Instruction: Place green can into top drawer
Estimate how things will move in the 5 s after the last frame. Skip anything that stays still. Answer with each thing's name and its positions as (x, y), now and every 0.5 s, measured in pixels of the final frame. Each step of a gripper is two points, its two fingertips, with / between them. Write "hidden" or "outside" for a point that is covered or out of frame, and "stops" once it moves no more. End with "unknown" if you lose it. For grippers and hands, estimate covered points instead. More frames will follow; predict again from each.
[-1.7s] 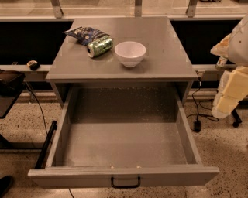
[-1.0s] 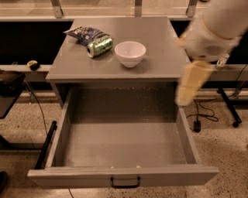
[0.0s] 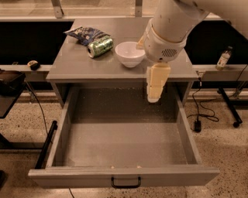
robot gripper with yellow fingers: (153, 101)/(136, 47) (150, 95)/(130, 40) (148, 88)/(124, 33) (141, 78)/(114, 24) (127, 62)/(96, 11) (117, 49)/(84, 4) (114, 47)/(81, 7) (113, 46)/(80, 12) (112, 51)/(80, 20) (110, 54)/(81, 28) (105, 55)/(84, 36)

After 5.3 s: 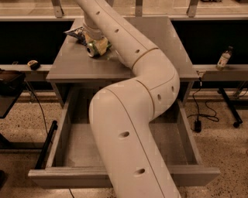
green can: (98, 47) (101, 45) (103, 43) (105, 24) (103, 31) (106, 54) (123, 89) (121, 101) (114, 130) (110, 145) (109, 145)
robot gripper with yellow fingers: (102, 55)/(87, 40) (104, 54)/(89, 38) (107, 53)/(91, 36) (106, 37)/(92, 17) (104, 45)/(91, 20) (104, 68)/(95, 41) (120, 101)/(113, 79) (118, 112)/(113, 90) (109, 138)/(108, 117) (105, 151)/(107, 130) (104, 151)/(106, 131)

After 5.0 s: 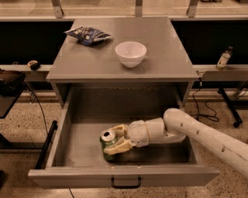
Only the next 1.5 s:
robot gripper with yellow fingers: (104, 151)/(106, 131) (105, 154)/(104, 129) (108, 155)/(104, 119) (112, 156)/(104, 110)

